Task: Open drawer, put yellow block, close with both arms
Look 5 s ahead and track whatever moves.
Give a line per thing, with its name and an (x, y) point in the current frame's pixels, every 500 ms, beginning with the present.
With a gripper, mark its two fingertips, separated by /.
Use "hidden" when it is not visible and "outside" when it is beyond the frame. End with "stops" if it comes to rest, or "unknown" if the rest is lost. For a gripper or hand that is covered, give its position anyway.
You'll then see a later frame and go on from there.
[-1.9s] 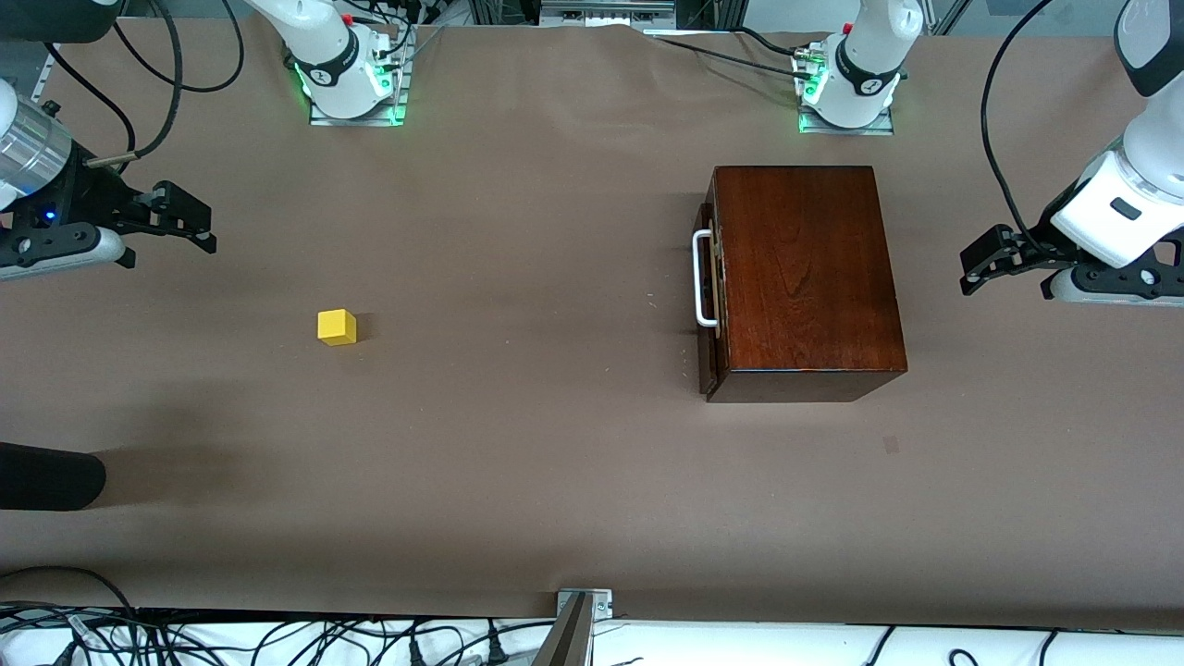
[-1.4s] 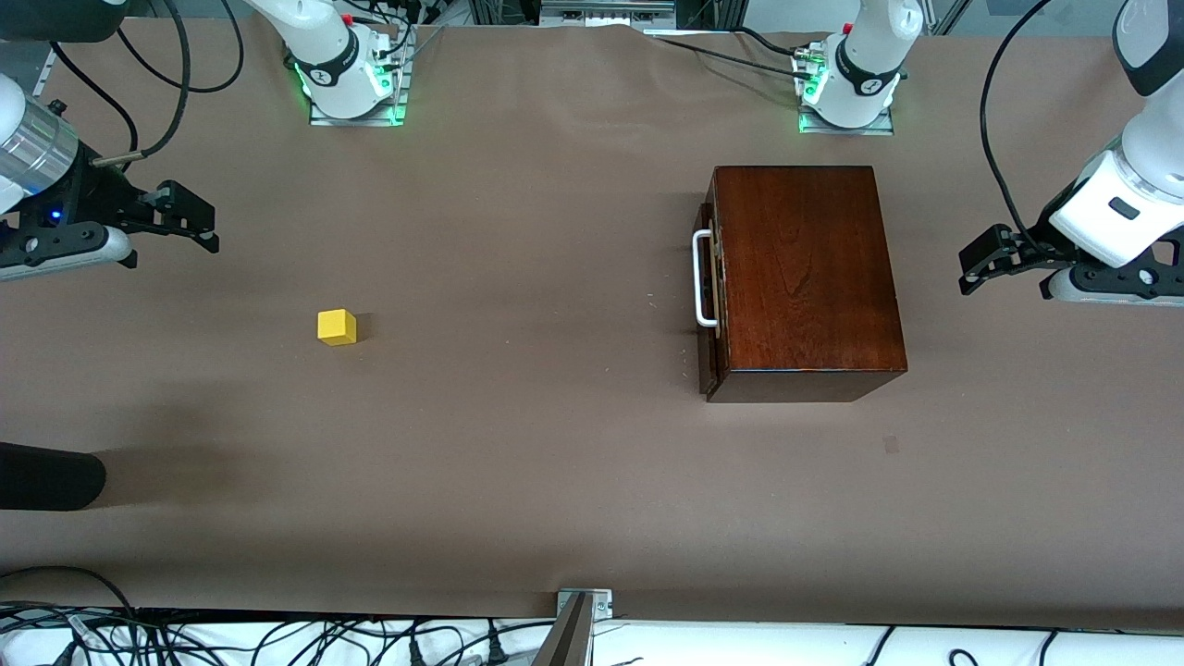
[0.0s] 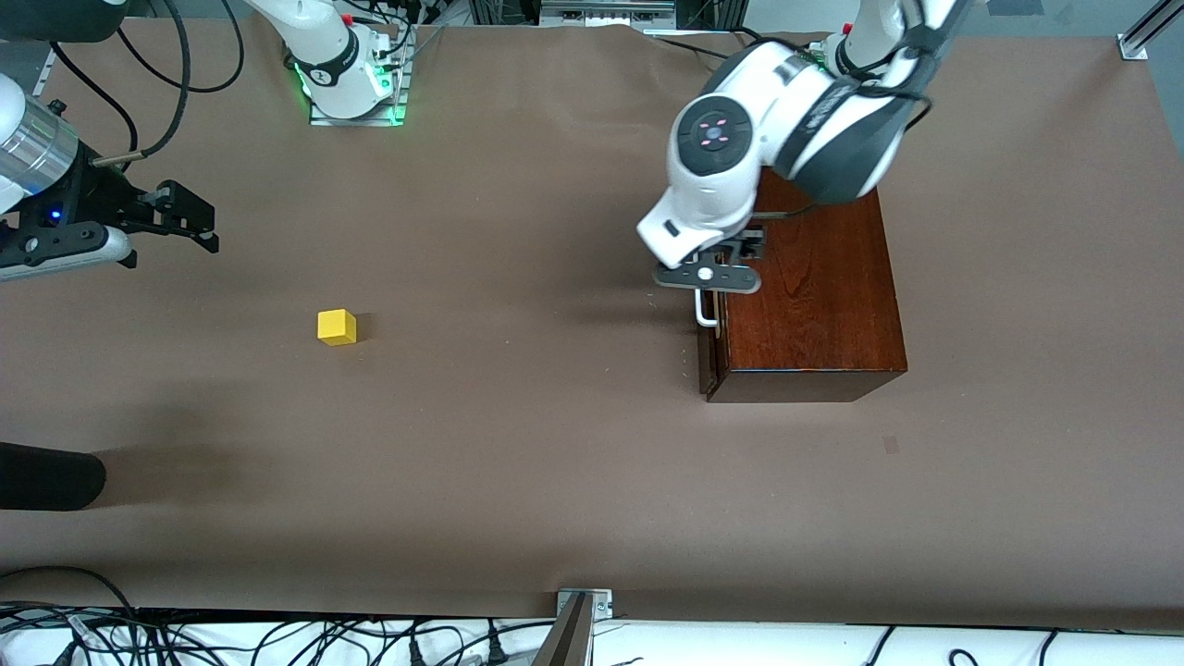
wooden drawer with white handle: (792, 279) (792, 279) (792, 279) (792, 279) (792, 279) (792, 279) (774, 279) (755, 279) (742, 279) (735, 279) (729, 279)
robot's left gripper: (679, 247)/(738, 252) (663, 259)/(719, 263) (654, 253)/(707, 255) (656, 265)/(707, 266) (651, 266)/(701, 267) (649, 269)/(699, 269) (636, 273)/(686, 272) (606, 277)/(657, 276) (585, 273)/(636, 272) (585, 267)/(636, 266) (609, 261)/(662, 260)
robot's right gripper: (138, 261)/(213, 247) (138, 260)/(213, 247) (138, 260)/(213, 246) (140, 259)/(215, 245) (147, 257)/(221, 242) (147, 256)/(221, 241) (146, 256)/(221, 241) (131, 256)/(208, 241) (122, 270)/(198, 259) (204, 319)/(266, 307) (256, 346)/(311, 334)

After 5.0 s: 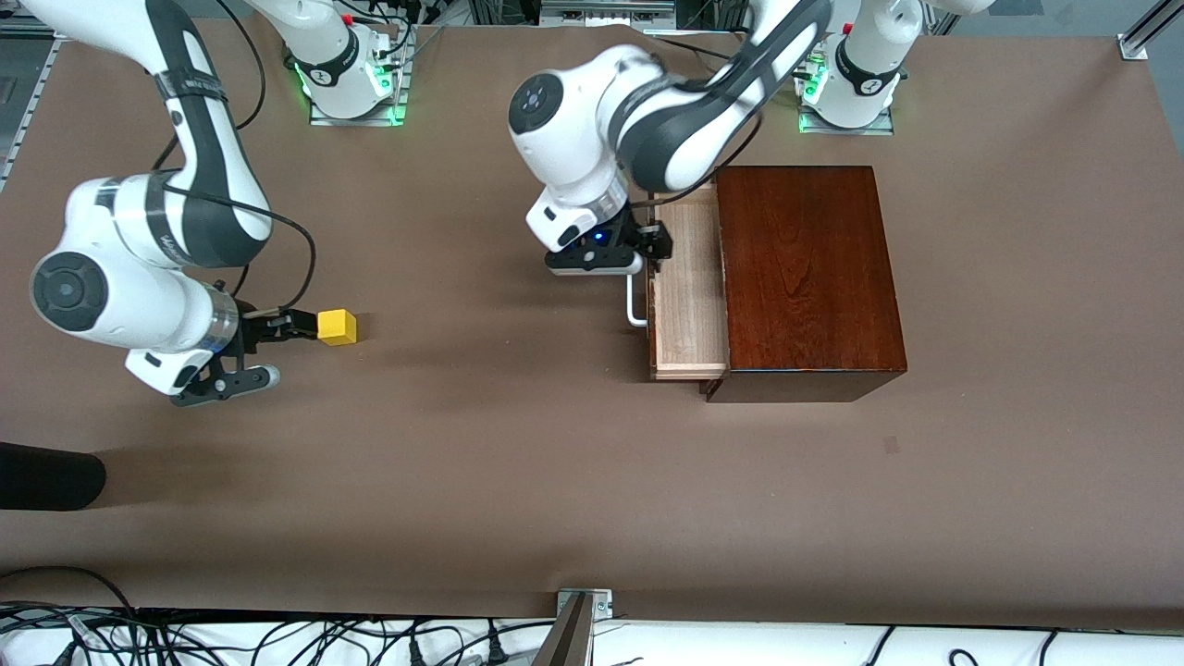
yellow block: (337, 327) (337, 327) (335, 329) (333, 331) (331, 335) (363, 343) (494, 326) (616, 285) (666, 235) (683, 240) (684, 249)
robot's left gripper: (607, 262)/(660, 261) (704, 263)/(773, 256) (854, 278)/(930, 278) (941, 251)/(1020, 259) (941, 245)/(1015, 252) (947, 252)/(1022, 259) (959, 256)/(1034, 261) stops
robot's right gripper: (254, 346)/(310, 333) (281, 348)/(332, 337) (296, 341)/(344, 331) (309, 334)/(350, 327) (313, 340)/(341, 335) (337, 350)/(368, 338) (477, 334)/(503, 312) (612, 298)/(629, 271) (668, 240)/(677, 213) (689, 253)/(693, 228) (688, 263)/(688, 238)

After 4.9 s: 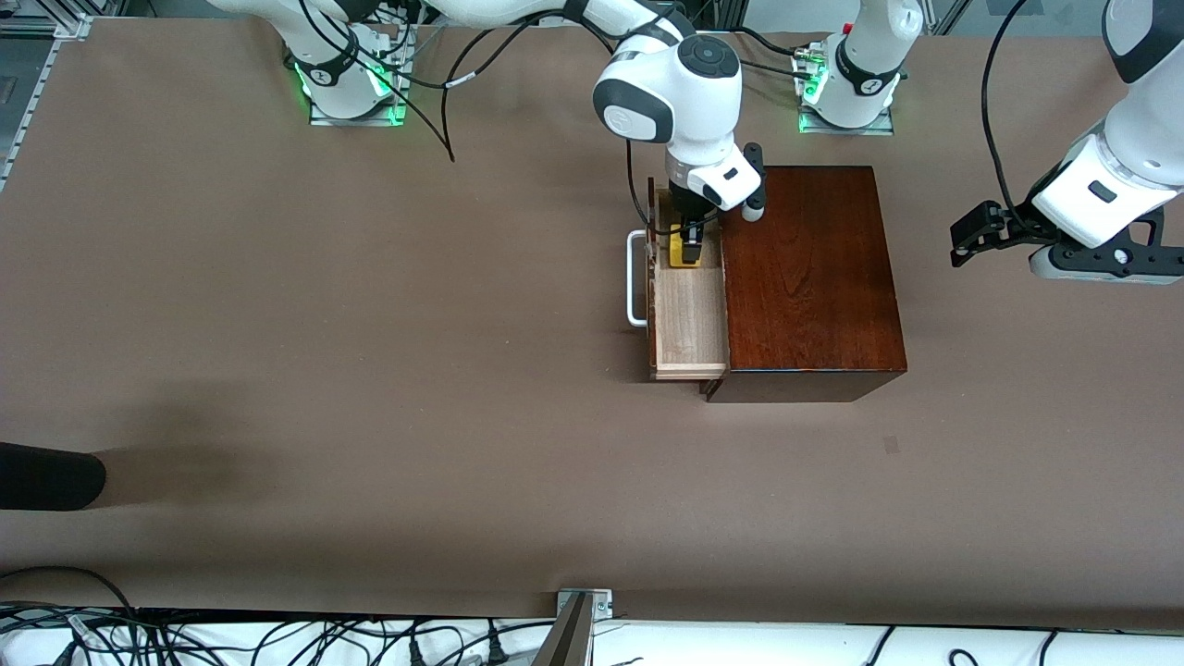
robot's left gripper: (959, 257)/(1034, 261) (959, 257)/(1034, 261) (959, 257)/(1034, 261) (959, 257)/(1034, 261) (959, 257)/(1034, 261) (959, 257)/(1034, 261) (946, 254)/(1021, 261) (859, 234)/(927, 249) (716, 187)/(770, 218) (629, 182)/(673, 224) (627, 207)/(644, 262)
robot's right gripper: (688, 261)/(689, 237) (684, 267)/(683, 242) (677, 266)/(676, 242) (679, 275)/(678, 232) (652, 258)/(664, 211) (450, 325)/(502, 274) (236, 314)/(309, 275) (168, 273)/(243, 248) (150, 271)/(225, 252) (131, 276)/(207, 260) (139, 279)/(214, 262)

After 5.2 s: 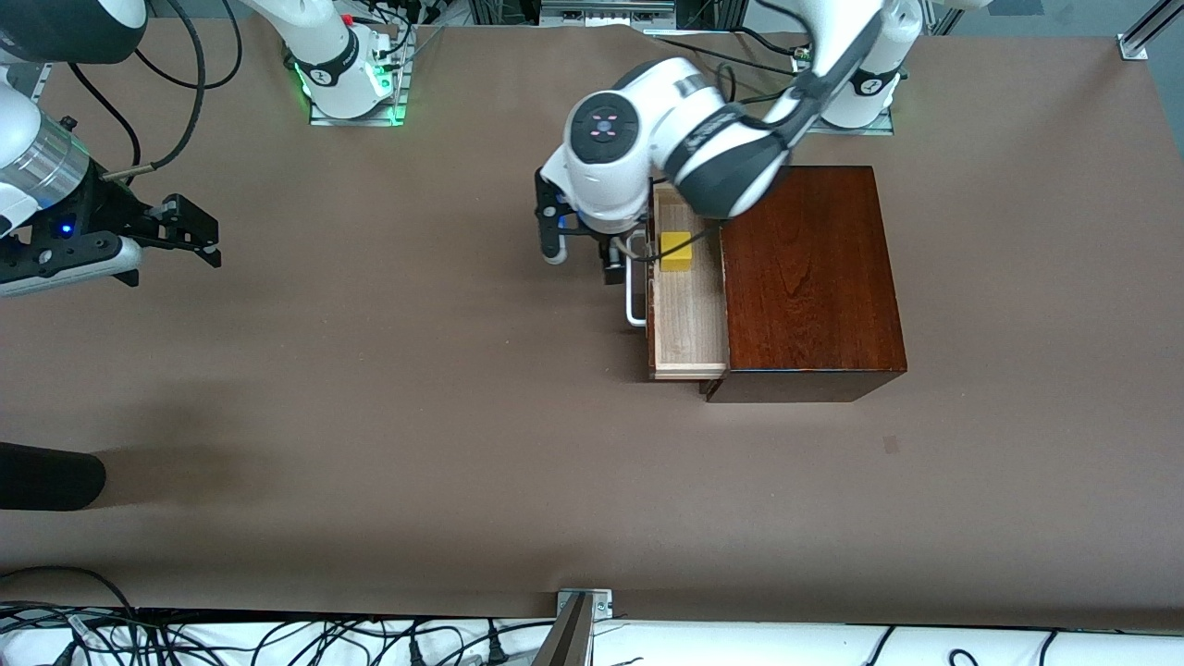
yellow block: (675, 252) (675, 252) (702, 253) hidden hidden hidden hidden hidden hidden hidden hidden
wooden drawer with white handle: (729, 279) (729, 279) (755, 279) (776, 279) (783, 279) stops
robot's left gripper: (610, 218)/(616, 272) (607, 242)/(598, 291) (647, 240)/(638, 289) (677, 240)/(669, 290) (682, 239)/(675, 290) (686, 240)/(682, 291) (678, 239)/(684, 290) (689, 245)/(717, 295) (830, 277)/(890, 323) (936, 295)/(1008, 330) (984, 272)/(1059, 284)

